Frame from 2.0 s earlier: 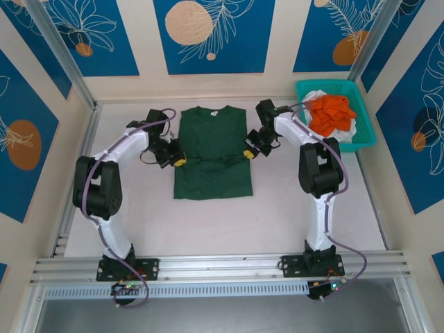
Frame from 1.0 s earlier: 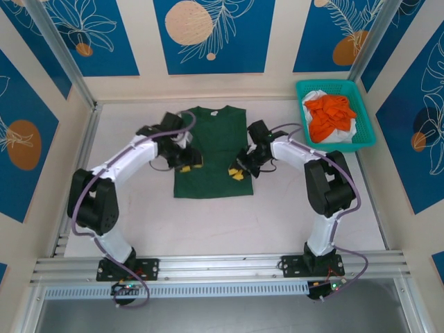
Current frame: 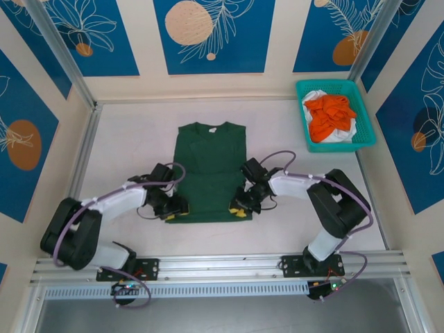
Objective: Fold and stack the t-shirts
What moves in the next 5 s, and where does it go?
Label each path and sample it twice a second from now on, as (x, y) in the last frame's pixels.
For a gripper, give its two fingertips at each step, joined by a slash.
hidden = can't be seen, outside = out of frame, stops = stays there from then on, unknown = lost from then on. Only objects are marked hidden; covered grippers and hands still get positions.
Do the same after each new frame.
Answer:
robot's left gripper: (175, 216)/(185, 213) (167, 197)/(179, 191) (176, 185)/(182, 184) (173, 183)/(183, 181) (168, 184)/(181, 182) (160, 195)/(177, 189) (166, 228)/(175, 221) (171, 227)/(177, 220) (172, 226)/(176, 222) (172, 228)/(179, 221) (176, 223)/(176, 223)
robot's right gripper: (233, 211)/(237, 213) (246, 195)/(255, 201) (246, 174)/(253, 180) (244, 174)/(248, 177) (251, 178)/(252, 179) (252, 173)/(259, 177) (249, 206)/(262, 213) (248, 217)/(258, 222) (253, 220)/(255, 221) stops

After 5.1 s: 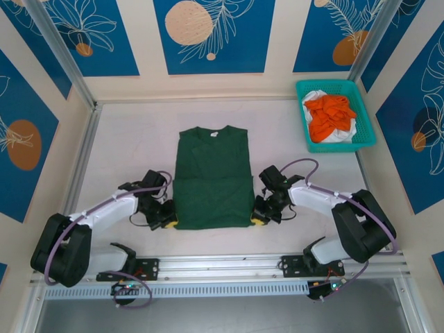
dark green t-shirt: (214, 179) (216, 194) (217, 193) (217, 178) (218, 169) (219, 164) (219, 164) (219, 163) (216, 161) (209, 161) (208, 162)
robot's left gripper: (175, 224)/(175, 224) (173, 237)/(173, 237) (178, 222)/(178, 222) (180, 173)/(180, 173) (179, 143)/(185, 134) (169, 128)/(179, 115) (176, 155)/(188, 146) (186, 144)/(186, 144) (181, 138)/(181, 138) (161, 161)/(165, 158) (169, 147)/(177, 143)
robot's right gripper: (254, 221)/(254, 221) (257, 241)/(258, 241) (259, 230)/(259, 230) (258, 177)/(258, 177) (248, 136)/(253, 140) (253, 129)/(263, 139) (247, 130)/(258, 137) (243, 132)/(245, 133) (240, 125)/(241, 126) (237, 128)/(244, 135) (236, 134)/(241, 139)

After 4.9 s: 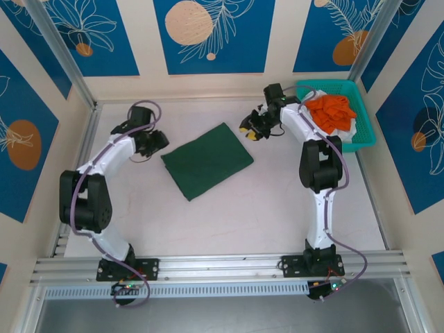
dark green t-shirt: (208, 161) (208, 164) (201, 180) (189, 184) (182, 183) (178, 181) (176, 180) (174, 177) (160, 155) (146, 136) (139, 130)
robot's left gripper: (156, 150)/(165, 145) (192, 181)/(200, 177) (182, 193)/(190, 189) (165, 170)/(176, 164) (159, 171)/(165, 166) (143, 163)/(155, 151) (131, 171)/(144, 158) (139, 178)/(143, 174) (132, 138)/(132, 138) (118, 122)/(118, 121) (110, 121)/(114, 118)
robot's right gripper: (240, 131)/(246, 136) (233, 159)/(238, 163) (234, 191)/(239, 196) (226, 166)/(232, 170) (211, 155)/(215, 158) (217, 154)/(221, 158) (229, 151)/(238, 159) (244, 156)/(254, 164) (257, 167)/(269, 176) (261, 156)/(274, 165) (262, 150)/(276, 158)

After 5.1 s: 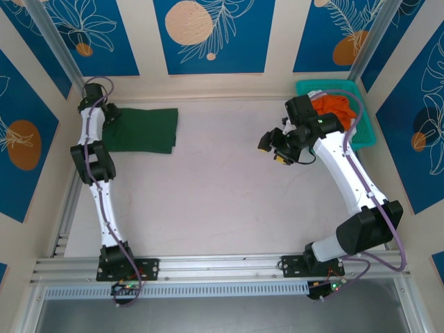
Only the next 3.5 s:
robot's left gripper: (107, 122)/(116, 115) (110, 116)/(127, 103) (124, 146)/(148, 135) (109, 187)/(134, 177) (118, 174)/(142, 169) (127, 160)/(151, 158) (131, 159)/(154, 159) (131, 159)/(155, 159)
robot's right gripper: (262, 150)/(275, 157) (267, 147)/(284, 157) (289, 161)/(313, 173) (287, 178)/(312, 184) (282, 158)/(306, 161) (278, 155)/(300, 154) stops

